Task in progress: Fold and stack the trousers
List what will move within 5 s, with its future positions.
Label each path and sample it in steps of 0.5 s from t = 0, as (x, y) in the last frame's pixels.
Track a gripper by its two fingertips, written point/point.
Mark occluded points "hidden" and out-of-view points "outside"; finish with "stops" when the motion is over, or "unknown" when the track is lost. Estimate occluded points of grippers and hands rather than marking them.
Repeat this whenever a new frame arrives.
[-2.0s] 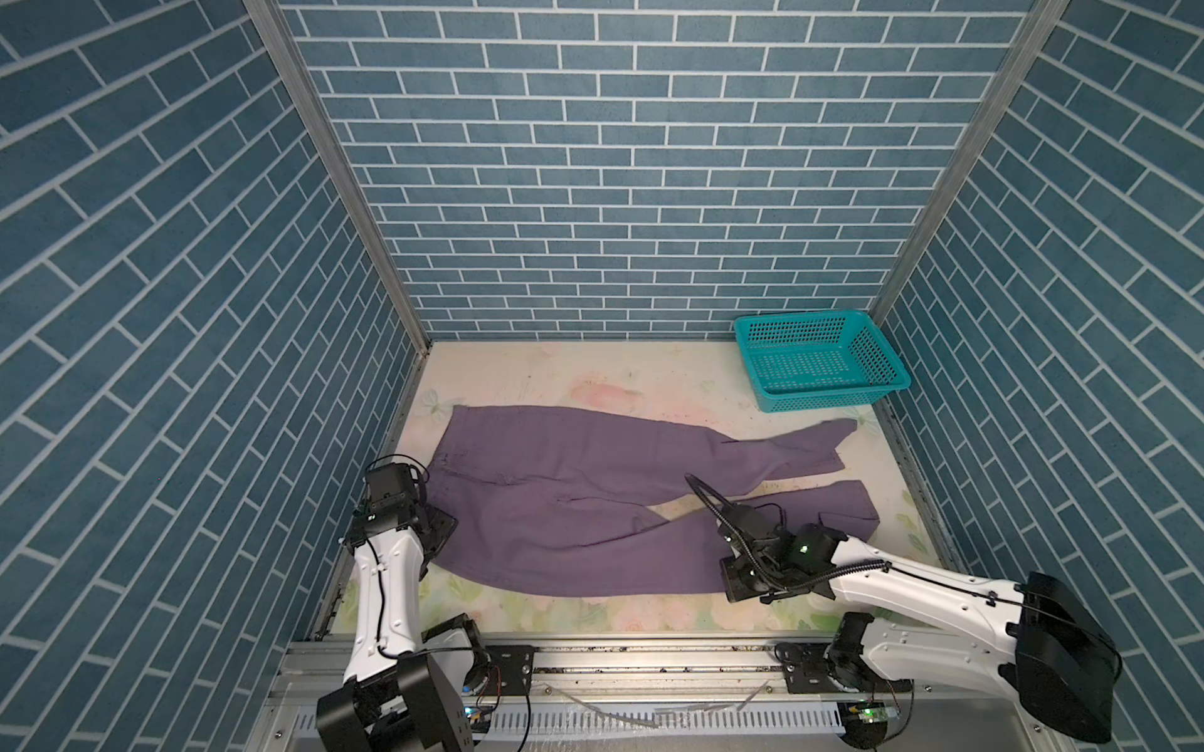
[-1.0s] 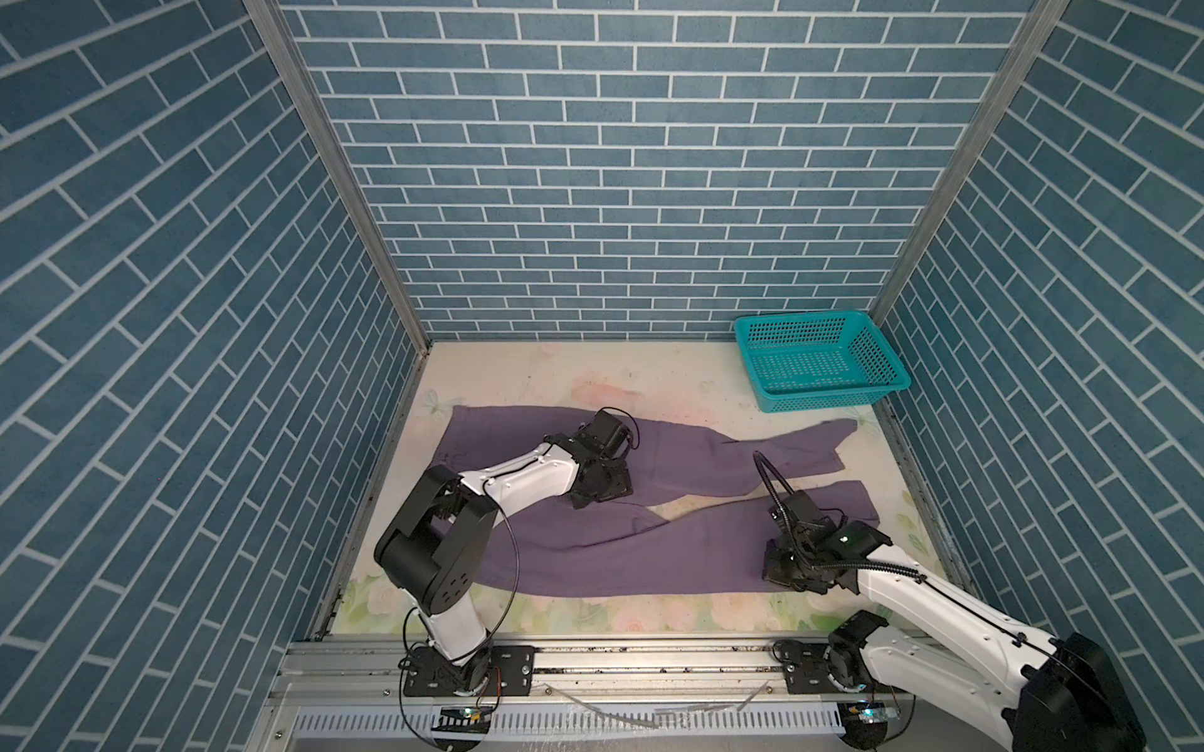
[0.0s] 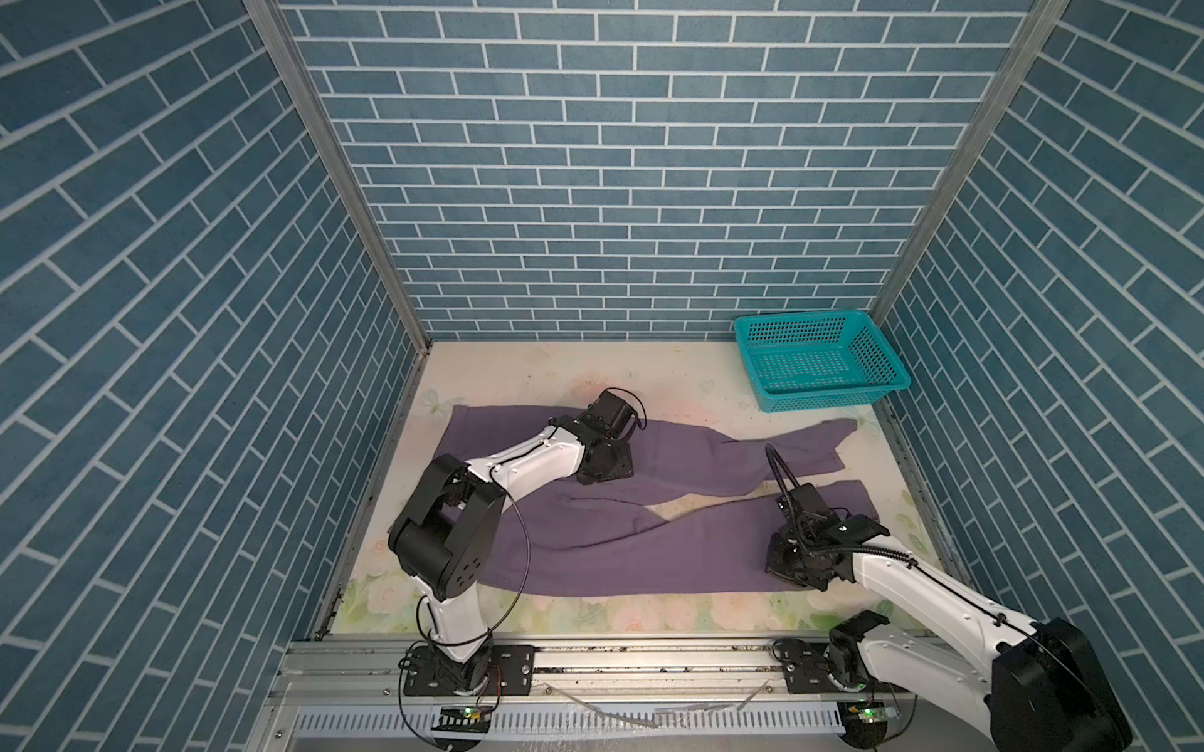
left gripper: (619, 481)/(595, 487) (643, 504)/(619, 502) (638, 515)/(626, 513) (630, 492)/(622, 491) (606, 465)/(593, 467) (564, 444)/(542, 453) (530, 438)/(510, 451) (514, 433)/(497, 446) (480, 443)/(472, 450) (463, 450)/(457, 456) (461, 451)/(455, 457)
right gripper: (777, 547)/(771, 568) (779, 545)/(773, 564) (781, 549)/(777, 560) (785, 547)/(781, 562) (804, 518)/(806, 538) (832, 470)/(849, 493) (840, 469)/(856, 488) (841, 462)/(856, 477) (847, 458)/(862, 474) (839, 455)/(853, 471) (840, 456)/(847, 465)

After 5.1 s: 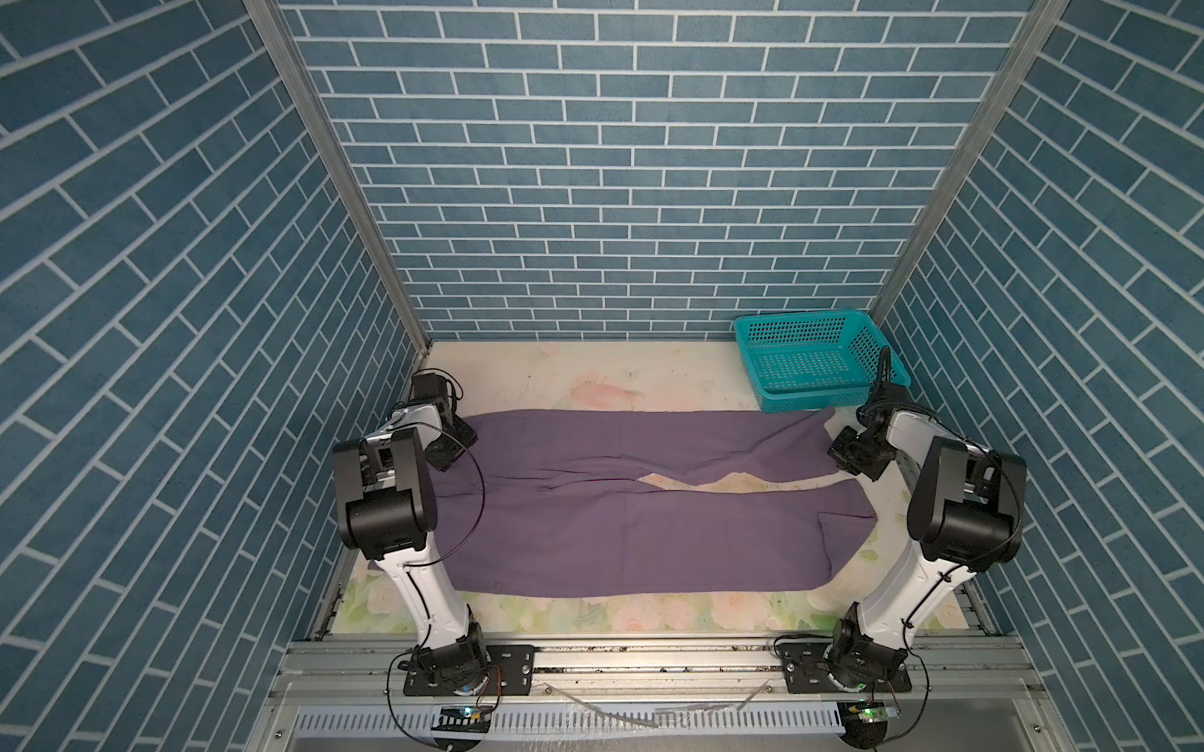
left gripper: (461, 451)/(455, 457) (458, 459)/(453, 465) (487, 475)/(476, 483) (532, 493)/(512, 506) (543, 508)/(522, 522) (541, 512)/(532, 517) (538, 512)/(531, 516) (521, 529)/(507, 540) (497, 552)/(479, 570) (477, 568)/(466, 582) (456, 550)/(451, 557)
right gripper: (841, 457)/(847, 464) (866, 472)/(873, 481) (854, 489)/(868, 501) (828, 506)/(852, 523) (819, 523)/(843, 539) (837, 527)/(846, 534) (881, 532)/(887, 539) (895, 530)/(901, 537) (891, 524)/(897, 531) (888, 519)/(894, 527) (898, 505)/(903, 512)

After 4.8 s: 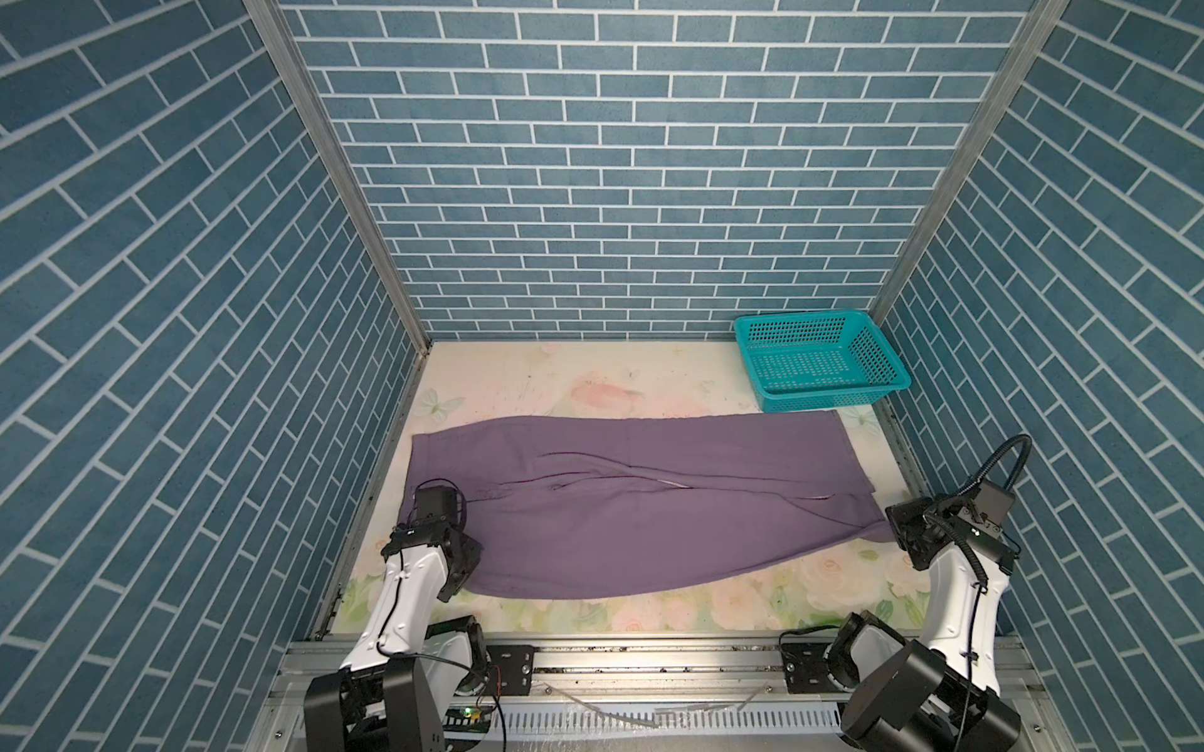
purple trousers: (623, 502) (632, 468) (681, 493) (663, 490) (646, 487) (643, 487) (643, 485) (636, 483) stops
left gripper: (468, 575)/(463, 583) (436, 511)/(433, 519) (414, 498)/(410, 506) (419, 495)/(415, 502) (424, 491)/(421, 499) (439, 480)/(434, 487) (447, 470)/(441, 478) (457, 457)/(451, 464) (463, 455)/(457, 462) (461, 449)/(454, 456) (453, 432)/(440, 449)
right gripper: (888, 517)/(894, 525) (914, 487)/(918, 494) (927, 466)/(931, 474) (922, 460)/(926, 468) (917, 454)/(921, 461) (906, 447)/(909, 454) (882, 437)/(887, 444) (858, 425)/(864, 432) (847, 404)/(852, 412) (843, 409)/(851, 416) (849, 399)/(862, 414)

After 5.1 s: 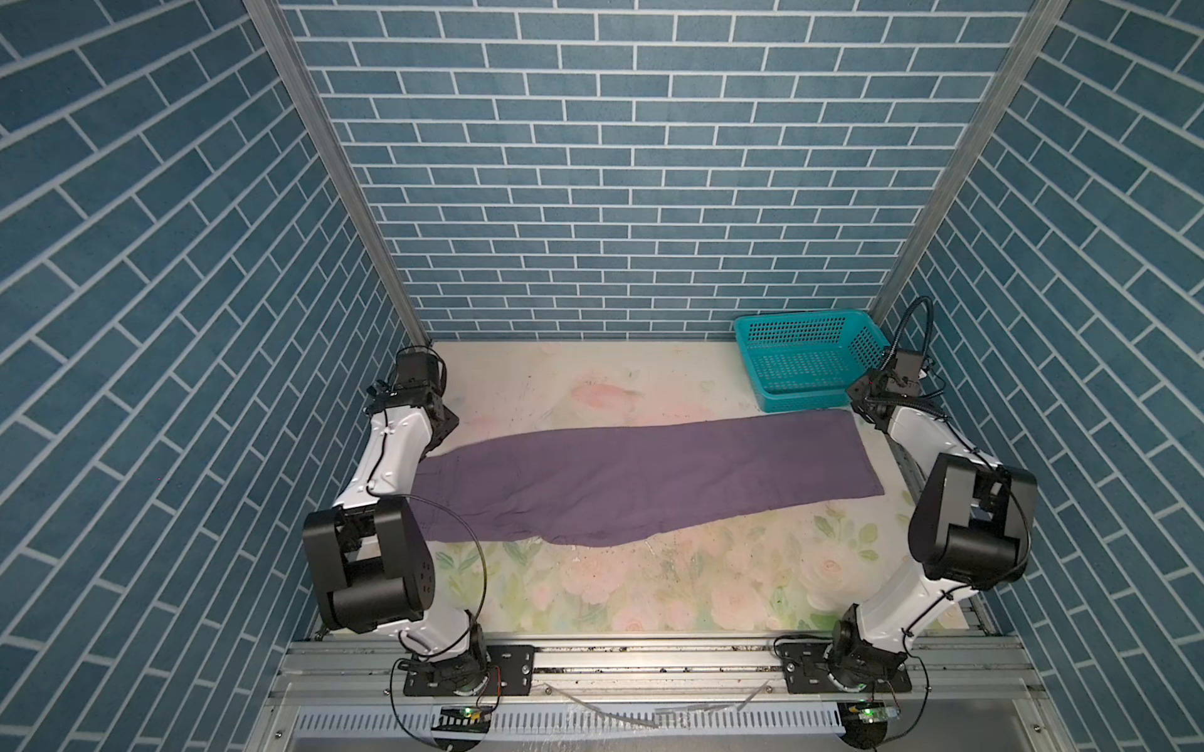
purple trousers: (630, 479) (630, 479) (630, 479) (629, 479) (626, 479) (630, 487) (630, 487) (630, 487) (632, 486) (635, 485) (654, 490)
left gripper: (451, 429)/(436, 447) (455, 425)/(440, 442) (457, 437)/(450, 445) (449, 439)/(443, 446) (438, 438)/(433, 446) (435, 485)/(429, 493) (431, 485)/(425, 493) (442, 470)/(436, 478) (439, 474)/(434, 481) (427, 488)/(422, 495) (416, 531)/(411, 539)
right gripper: (850, 397)/(865, 414) (848, 404)/(862, 421) (842, 409)/(855, 424) (840, 411)/(852, 424) (839, 412)/(848, 423) (837, 412)/(847, 423) (835, 406)/(848, 423) (848, 436)/(860, 451) (854, 420)/(861, 429) (868, 407)/(874, 415) (909, 421)/(913, 428)

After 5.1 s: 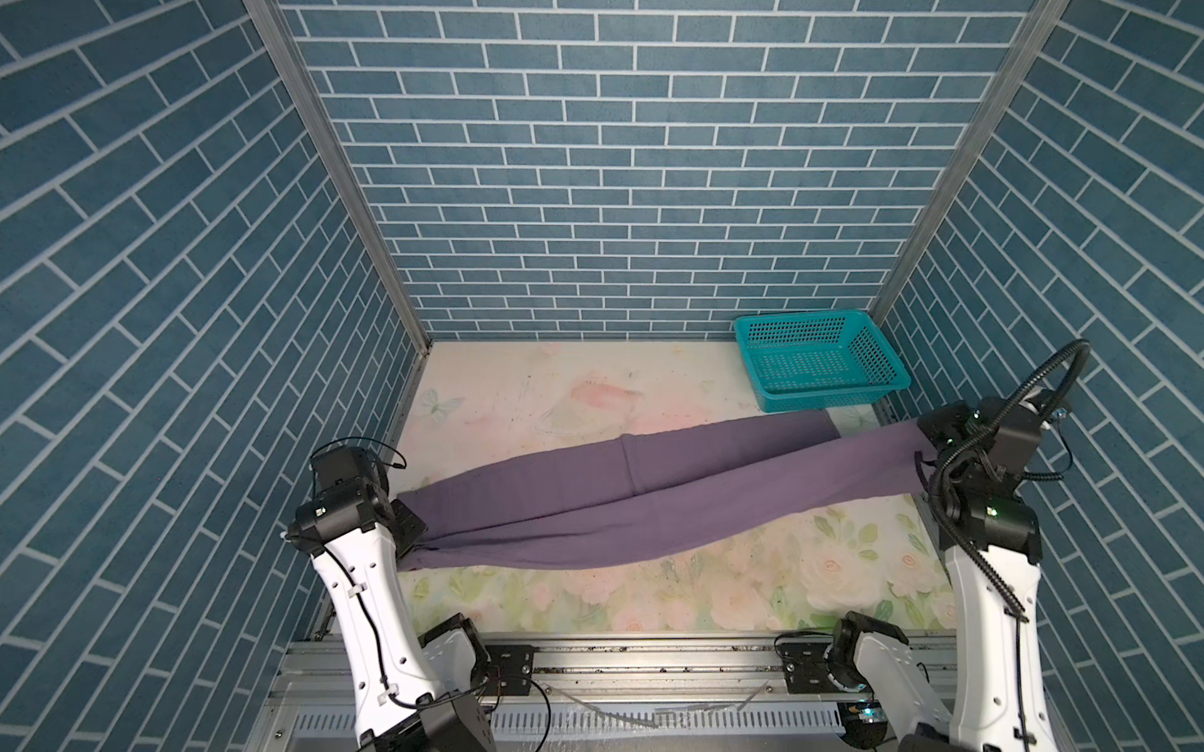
purple trousers: (658, 491) (658, 493) (645, 493) (631, 493) (628, 491) stops
left gripper: (414, 541)/(408, 549) (410, 526)/(404, 534) (419, 503)/(414, 511) (429, 480)/(423, 488) (437, 471)/(431, 479) (442, 463)/(432, 474) (455, 475)/(436, 493) (472, 500)/(448, 522) (479, 515)/(455, 538) (473, 511)/(456, 528) (461, 502)/(452, 511)
right gripper: (918, 425)/(922, 432) (924, 436)/(927, 444) (897, 432)/(902, 439) (871, 428)/(876, 435) (850, 421)/(856, 428) (847, 411)/(856, 422) (853, 427)/(868, 444) (862, 454)/(878, 472) (867, 471)/(883, 487) stops

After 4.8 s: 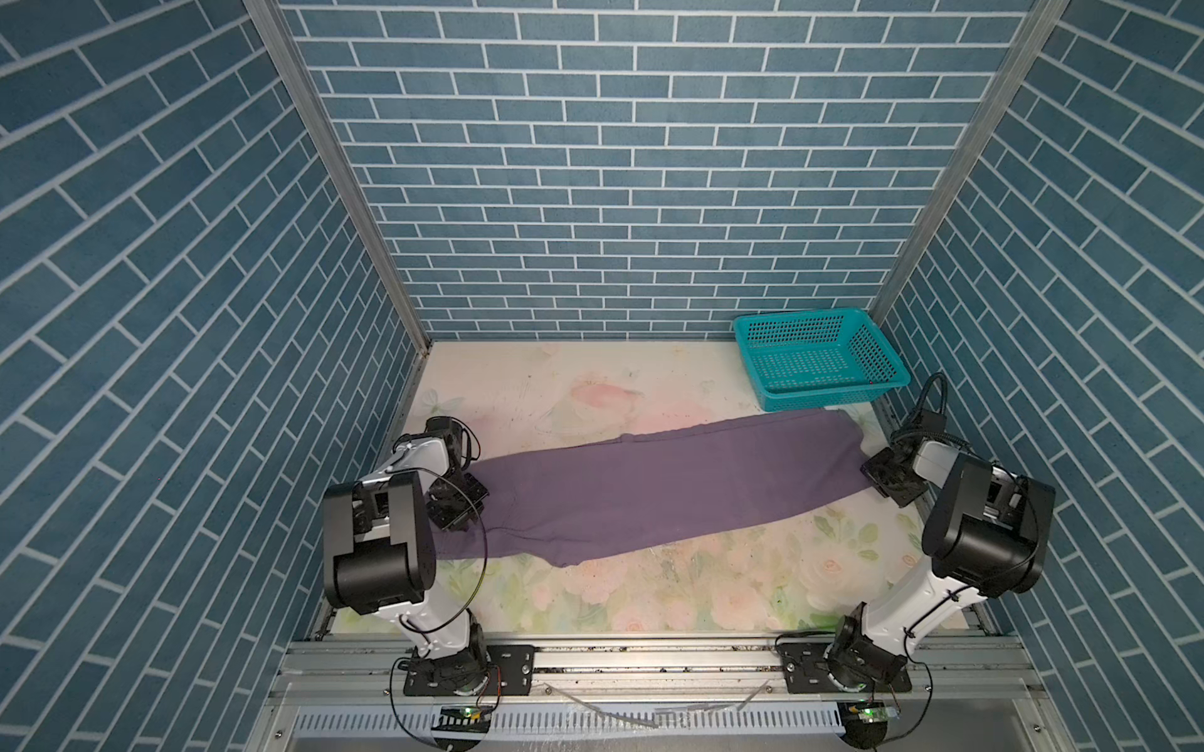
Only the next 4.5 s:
purple trousers: (626, 489) (613, 487) (602, 487) (598, 487) (598, 487) (599, 487) (603, 486) (612, 484) (621, 483) (632, 479)
left gripper: (468, 506)/(459, 515) (450, 496)/(442, 504) (451, 457)/(435, 476) (534, 442)/(510, 459) (589, 458)/(561, 470) (628, 473)/(602, 480) (655, 478)/(640, 481) (674, 477)/(664, 478) (672, 461)/(663, 463) (664, 461)/(655, 462)
right gripper: (867, 472)/(882, 487) (877, 479)/(894, 498) (837, 472)/(854, 493) (845, 476)/(864, 496) (832, 476)/(852, 499) (828, 474)/(846, 493) (840, 463)/(850, 475) (853, 454)/(859, 461) (861, 447)/(867, 455) (865, 415)/(870, 423)

